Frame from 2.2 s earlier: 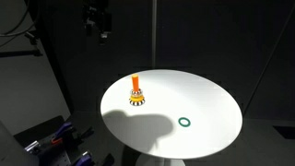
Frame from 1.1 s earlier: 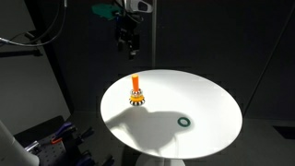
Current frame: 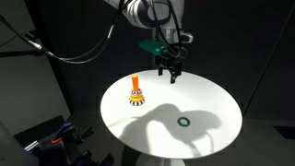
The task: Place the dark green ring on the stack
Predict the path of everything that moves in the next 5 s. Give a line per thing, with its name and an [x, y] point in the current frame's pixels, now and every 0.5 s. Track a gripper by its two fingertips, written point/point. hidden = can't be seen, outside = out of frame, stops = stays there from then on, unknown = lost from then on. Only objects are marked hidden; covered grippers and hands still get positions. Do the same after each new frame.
gripper: [172, 83]/[161, 76] [175, 84]/[164, 76] [175, 84]/[163, 77] [177, 92]/[166, 84] [184, 104]/[173, 95] [190, 114]/[179, 105] [191, 121]/[180, 112] [189, 123]/[178, 113] [190, 124]/[178, 115] [191, 126]/[179, 117] [189, 126]/[181, 119]

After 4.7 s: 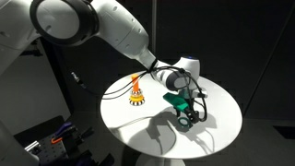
dark green ring: [184, 122] [184, 121] [185, 115] [181, 100] [171, 90] [160, 83] [148, 78] [146, 75] [146, 76] [143, 74] [139, 74]
gripper: [191, 127]/[179, 117] [190, 125]/[181, 118] [191, 120]/[183, 113] [187, 103]/[179, 98] [177, 92]/[169, 87] [165, 85]/[157, 80] [153, 80]/[145, 76] [151, 78]/[143, 74] [151, 78]/[143, 74] [148, 77]/[141, 73] [144, 76]/[137, 73]

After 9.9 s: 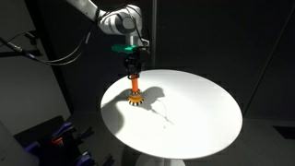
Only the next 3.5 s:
dark green ring: [133, 77] [133, 75] [134, 74] [134, 75] [135, 77] [135, 83] [135, 92] [135, 92]
gripper: [138, 78]/[130, 76] [138, 77]/[130, 75] [138, 76]/[131, 73] [139, 77]/[131, 74] [139, 79]/[132, 76] [140, 79]/[131, 76] [141, 77]/[131, 73] [144, 72]/[134, 68]

